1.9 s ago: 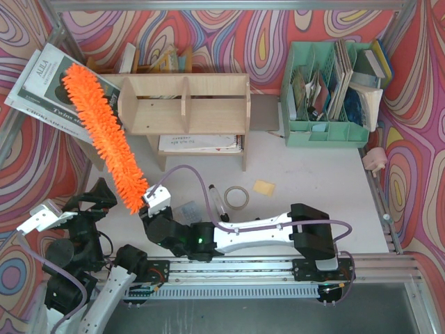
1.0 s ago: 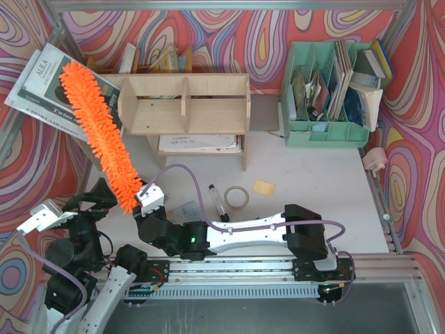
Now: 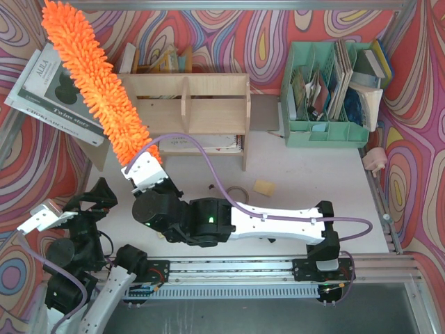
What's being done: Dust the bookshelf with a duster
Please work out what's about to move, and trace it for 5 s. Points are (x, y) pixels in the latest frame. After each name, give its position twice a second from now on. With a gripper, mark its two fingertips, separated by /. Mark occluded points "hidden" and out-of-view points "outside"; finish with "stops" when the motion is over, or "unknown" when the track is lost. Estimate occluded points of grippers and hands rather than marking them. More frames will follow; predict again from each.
orange fluffy duster: (115, 108) (138, 117) (154, 123) (170, 119) (157, 125) (173, 121) (156, 127) (179, 116) (198, 87) (192, 111) (213, 114)
robot's right gripper: (150, 179)/(158, 175) (170, 175)/(176, 170) (182, 178)/(188, 174) (199, 171)/(206, 167) (180, 181)/(187, 176) (199, 174)/(206, 170) (179, 183)/(186, 179) (199, 174)/(206, 171) (223, 152)/(232, 149) (219, 169)/(226, 165) (228, 173)/(235, 169)

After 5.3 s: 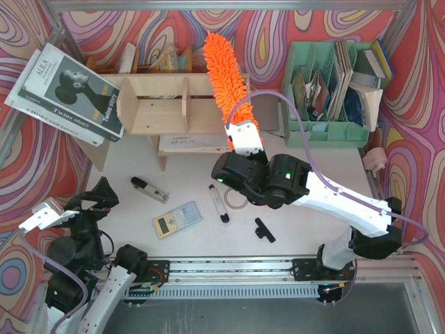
orange fluffy duster: (236, 108) (207, 113) (208, 111) (210, 109) (215, 107) (232, 102) (249, 97) (261, 91) (256, 94) (252, 96) (207, 108)
robot's right gripper: (250, 166)/(257, 164) (228, 170)/(235, 166) (233, 167)/(240, 163) (252, 162)/(260, 159) (232, 164)/(240, 160) (247, 163)/(255, 160) (257, 161)/(265, 158) (271, 155)/(279, 153) (263, 155)/(271, 152) (265, 154)/(272, 152) (229, 162)/(236, 158)

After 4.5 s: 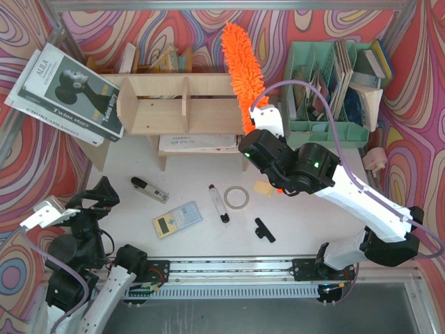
orange fluffy duster: (252, 96) (205, 108) (182, 126) (174, 146) (166, 167) (167, 173) (184, 169) (165, 172) (159, 166) (169, 163) (180, 161)
robot's right gripper: (264, 154)/(272, 152) (228, 162)/(236, 158) (206, 183)/(213, 179) (192, 212)/(199, 208) (189, 220)/(196, 216) (190, 230)/(198, 227) (199, 228)/(207, 226) (184, 227)/(192, 225) (183, 220)/(190, 218) (193, 219)/(201, 218) (198, 213)/(206, 212)

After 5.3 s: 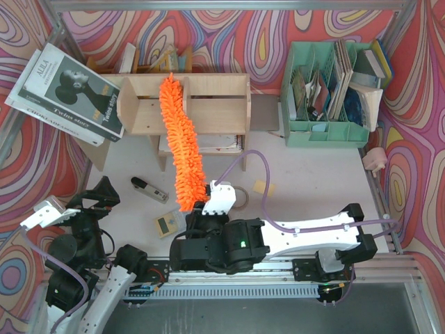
orange fluffy duster: (186, 159) (178, 166) (176, 170) (176, 171) (176, 169) (153, 169) (153, 168) (158, 167) (176, 166) (160, 170) (159, 172)
robot's left gripper: (79, 192)/(103, 177) (80, 191)/(104, 177) (83, 190)/(107, 175) (85, 188)/(110, 174) (87, 187)/(111, 173) stops
robot's right gripper: (190, 216)/(198, 216) (175, 227)/(182, 227) (165, 231)/(173, 230) (176, 230)/(184, 230) (172, 228)/(179, 228) (158, 226)/(166, 225) (172, 223)/(179, 222) (158, 225)/(166, 224) (176, 222)/(183, 222) (160, 229)/(167, 228) (160, 229)/(167, 228)

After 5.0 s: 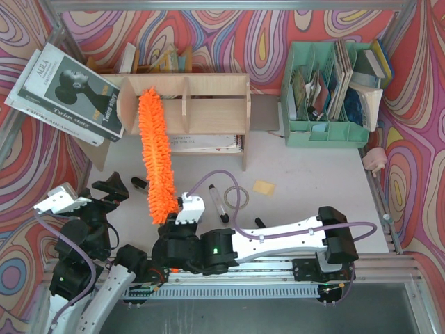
orange fluffy duster: (159, 173) (166, 171) (175, 169) (176, 165) (179, 161) (194, 166) (200, 170) (205, 170) (221, 168) stops
robot's right gripper: (161, 228)/(169, 228) (167, 226)/(175, 226) (171, 224)/(178, 224) (173, 227)/(181, 227) (176, 228)/(184, 227) (195, 226)/(202, 226) (200, 227)/(207, 228) (194, 228)/(201, 228) (214, 224)/(221, 225) (196, 227)/(203, 228) (210, 223)/(217, 224)

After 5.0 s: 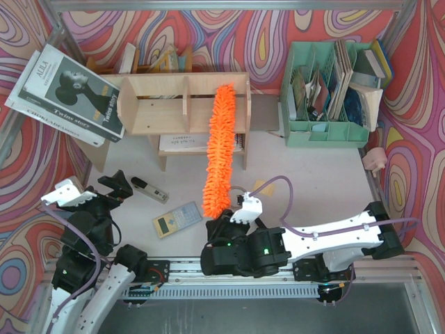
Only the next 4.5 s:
orange fluffy duster: (219, 167) (211, 165) (218, 165) (218, 165) (224, 163) (230, 156) (213, 160) (202, 168) (212, 163) (231, 154)
robot's right gripper: (209, 223)/(216, 224) (208, 221)/(215, 222) (207, 220)/(214, 220) (209, 219)/(216, 221) (216, 219)/(222, 220) (219, 213)/(226, 215) (212, 214)/(219, 214) (197, 224)/(204, 224) (201, 220)/(208, 219) (227, 211)/(234, 212)

